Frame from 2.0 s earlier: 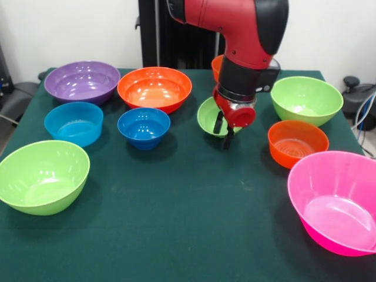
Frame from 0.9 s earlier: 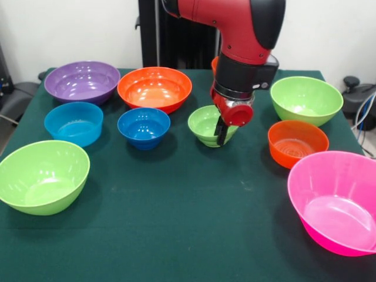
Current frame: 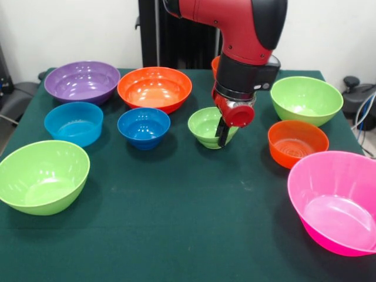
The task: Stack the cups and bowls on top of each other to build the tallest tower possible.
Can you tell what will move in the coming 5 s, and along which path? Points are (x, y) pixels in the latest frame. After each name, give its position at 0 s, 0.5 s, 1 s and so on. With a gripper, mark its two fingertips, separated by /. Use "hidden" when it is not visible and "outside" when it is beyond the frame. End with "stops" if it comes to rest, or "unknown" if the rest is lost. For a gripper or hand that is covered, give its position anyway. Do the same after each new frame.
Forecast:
small green bowl: (214, 127) (206, 135) (192, 140) (175, 147) (166, 156) (157, 164) (147, 174) (137, 183) (133, 192) (135, 208) (142, 218)
small dark blue bowl: (144, 128) (144, 128) (144, 128) (136, 129) stops
robot gripper: (217, 137)/(221, 146) (208, 143)/(210, 153) (193, 146)/(195, 156) (177, 153)/(180, 163) (171, 163)/(173, 173) (161, 175)/(163, 185) (150, 190)/(152, 200) (139, 204)/(142, 214) (137, 214)/(140, 224) (145, 231)/(148, 243) (152, 243)/(156, 254)

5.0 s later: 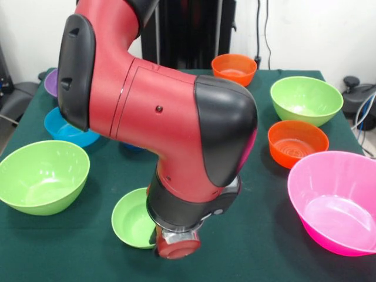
small green bowl: (142, 218) (153, 226) (164, 229) (176, 230) (185, 229) (190, 227) (185, 216) (177, 207) (160, 207) (148, 211) (147, 211)
robot gripper: (152, 243)/(156, 254) (163, 250)/(167, 261) (177, 253)/(181, 264) (189, 254)/(193, 266) (201, 246)/(209, 274) (208, 237)/(216, 271) (205, 210)/(210, 242) (186, 170)/(187, 198) (159, 130)/(157, 153) (146, 103)/(143, 120) (148, 92)/(145, 106)

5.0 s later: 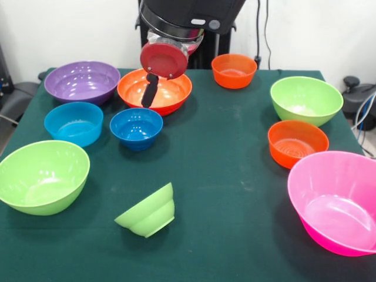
robot gripper: (148, 92)/(145, 106) (149, 95)/(147, 110) (140, 101)/(138, 127) (136, 120)/(135, 146) (133, 143)/(133, 170) (131, 160)/(133, 188) (126, 159)/(128, 187) (129, 165)/(130, 193) (139, 187)/(140, 216) (144, 199)/(144, 228) (146, 208)/(145, 237)

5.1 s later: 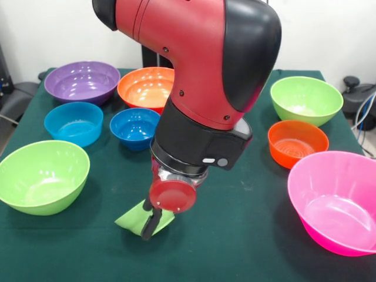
robot gripper: (146, 209)/(145, 239) (147, 225)/(145, 255) (159, 239)/(158, 268) (169, 227)/(169, 258) (182, 194)/(182, 221) (187, 163)/(186, 187) (198, 155)/(199, 179) (206, 152)/(208, 173) (206, 145)/(208, 163) (157, 120)/(161, 135) (135, 108)/(146, 126)

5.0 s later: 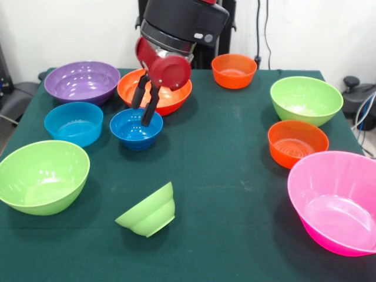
robot gripper: (135, 107)/(145, 125) (141, 116)/(155, 134) (147, 127)/(164, 146) (142, 130)/(161, 148) (129, 131)/(148, 150) (111, 139)/(129, 157) (109, 151)/(127, 170) (107, 159)/(127, 179) (103, 169)/(124, 190) (109, 189)/(129, 212) (123, 202)/(143, 226)

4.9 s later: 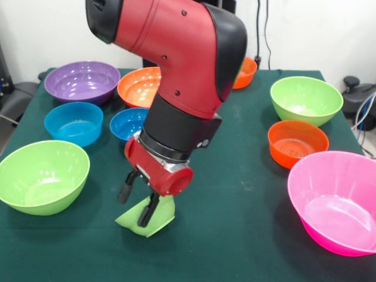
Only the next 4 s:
robot gripper: (122, 202)/(142, 226) (133, 204)/(152, 228) (136, 204)/(152, 229) (140, 206)/(145, 225) (145, 216)/(152, 232) (146, 222)/(152, 237) (147, 227)/(155, 240) (149, 231)/(156, 243) (145, 226)/(154, 252)

